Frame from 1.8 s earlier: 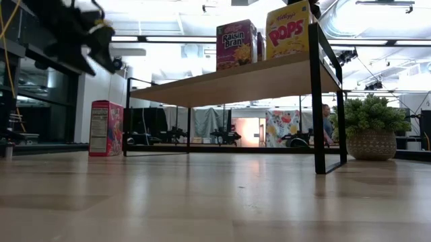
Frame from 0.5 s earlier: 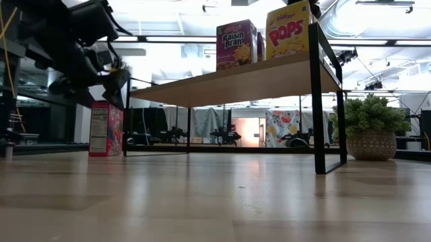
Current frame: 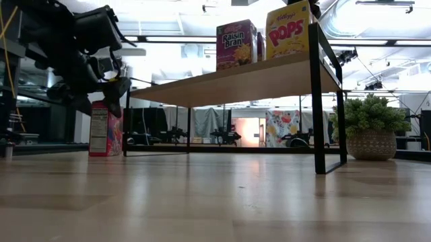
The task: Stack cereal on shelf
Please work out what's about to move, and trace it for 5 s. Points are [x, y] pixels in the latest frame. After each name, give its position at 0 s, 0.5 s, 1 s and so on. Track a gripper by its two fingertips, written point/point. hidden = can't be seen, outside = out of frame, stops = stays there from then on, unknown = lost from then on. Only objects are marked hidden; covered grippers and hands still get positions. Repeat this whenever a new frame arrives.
red Froot Loops box: [106, 128] [104, 128] [85, 126] [121, 53] [158, 23] [189, 52] [192, 64] [193, 69] stops
robot's left gripper: [101, 114]/[122, 114] [105, 113]/[117, 113] [91, 112]/[100, 110] [111, 41]/[109, 23] outside [193, 44]/[193, 43] [196, 61]/[196, 59] [194, 62]/[195, 60] [193, 42]/[194, 38] [174, 17]/[177, 12] [164, 55]/[164, 55]

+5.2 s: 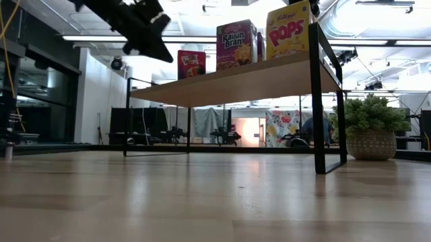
robot's left gripper: [173, 60]/[173, 60] [182, 69]/[182, 69] [180, 70]/[180, 70] [179, 69]/[179, 69] [154, 23]/[154, 23] [150, 5]/[150, 5] [150, 3]/[150, 3] stops
robot's right gripper: [283, 32]/[283, 32] [283, 32]/[283, 32] [282, 32]/[282, 32] [281, 31]/[281, 31] [284, 32]/[284, 32] [323, 10]/[334, 26] outside outside outside outside outside

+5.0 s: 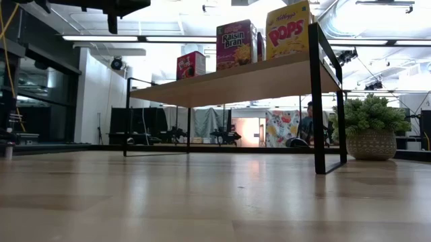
robot's left gripper: [151, 1]/[151, 1] [150, 1]/[150, 1] outside outside outside outside outside outside outside outside [151, 16]/[151, 16]

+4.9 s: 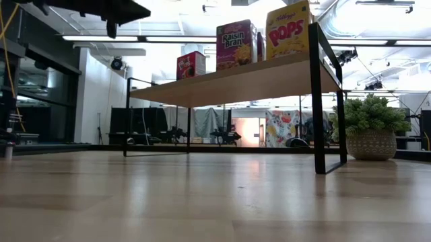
red Froot Loops box: hidden [195, 15] [187, 39] [188, 44] [192, 61] [190, 63] [190, 63] [189, 63] [186, 65] [184, 66] [183, 66]
robot's left gripper: [151, 11]/[151, 11] [150, 17]/[150, 17] [150, 17]/[150, 17] [150, 20]/[150, 20] [149, 25]/[149, 25] [149, 27]/[149, 27] [149, 28]/[149, 28] [148, 29]/[148, 29] stops
robot's right gripper: outside [199, 12]/[202, 14] [193, 37]/[195, 38] [193, 40]/[197, 43] [190, 39]/[197, 44] [190, 23]/[195, 29] [203, 39]/[203, 40] [199, 52]/[199, 52] [199, 56]/[199, 56] [194, 67]/[194, 67] [192, 66]/[192, 66]

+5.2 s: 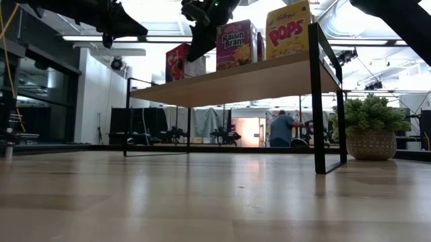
robot's left gripper: [148, 31]/[148, 31] [148, 31]/[148, 31] [148, 31]/[148, 31] [138, 13]/[138, 13] [137, 19]/[137, 19] [138, 11]/[138, 11] [122, 40]/[122, 40] [113, 49]/[113, 49] [113, 53]/[113, 53] stops
robot's right gripper: [191, 65]/[191, 65] [194, 67]/[194, 67] [197, 69]/[197, 69] [211, 32]/[211, 32] [232, 17]/[232, 17] outside outside [318, 6]/[318, 6] [343, 16]/[343, 16] [348, 23]/[348, 23] [359, 25]/[359, 25]

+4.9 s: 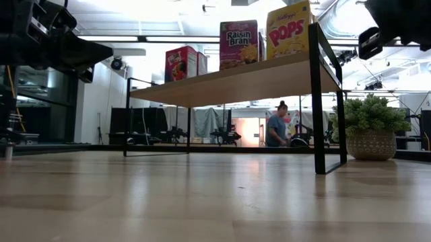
robot's right gripper: [363, 14]/[363, 14] [354, 31]/[354, 31] [354, 54]/[354, 54] [352, 61]/[352, 61] stops

